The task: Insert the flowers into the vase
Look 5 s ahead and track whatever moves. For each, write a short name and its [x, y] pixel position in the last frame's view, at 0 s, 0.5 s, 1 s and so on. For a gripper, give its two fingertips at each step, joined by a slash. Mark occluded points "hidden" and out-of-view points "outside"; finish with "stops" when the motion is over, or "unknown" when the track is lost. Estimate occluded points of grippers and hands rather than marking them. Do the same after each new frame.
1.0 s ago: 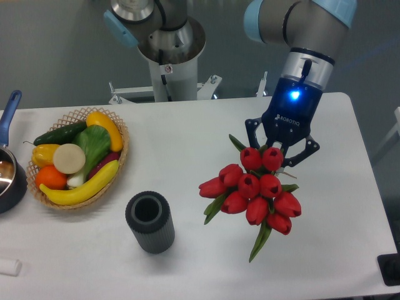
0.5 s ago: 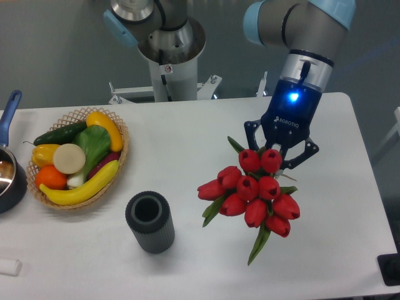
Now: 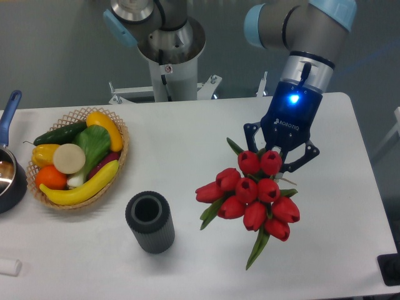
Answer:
red tulip bouquet: [251, 194] [212, 184] [154, 159] [113, 152] [103, 164] [113, 186] [118, 199] [121, 205] [123, 209] [124, 212] [124, 214]
gripper: [268, 188]/[257, 183] [236, 192]/[225, 185] [177, 182]/[168, 174] [136, 175]/[128, 166] [126, 183]/[119, 173] [131, 198]/[124, 187] [136, 212]/[129, 201] [138, 215]/[132, 205] [140, 216]/[130, 199] [157, 223]/[134, 188] [197, 220]/[169, 191]

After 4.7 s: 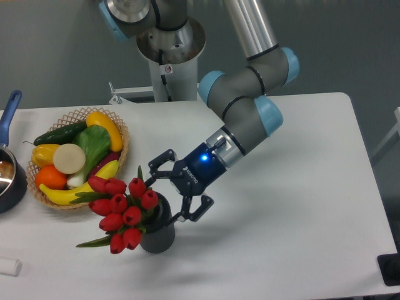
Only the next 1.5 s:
gripper: [165, 223]/[141, 191] [238, 214]/[207, 189] [344, 160]/[304, 150] [371, 96]/[332, 90]

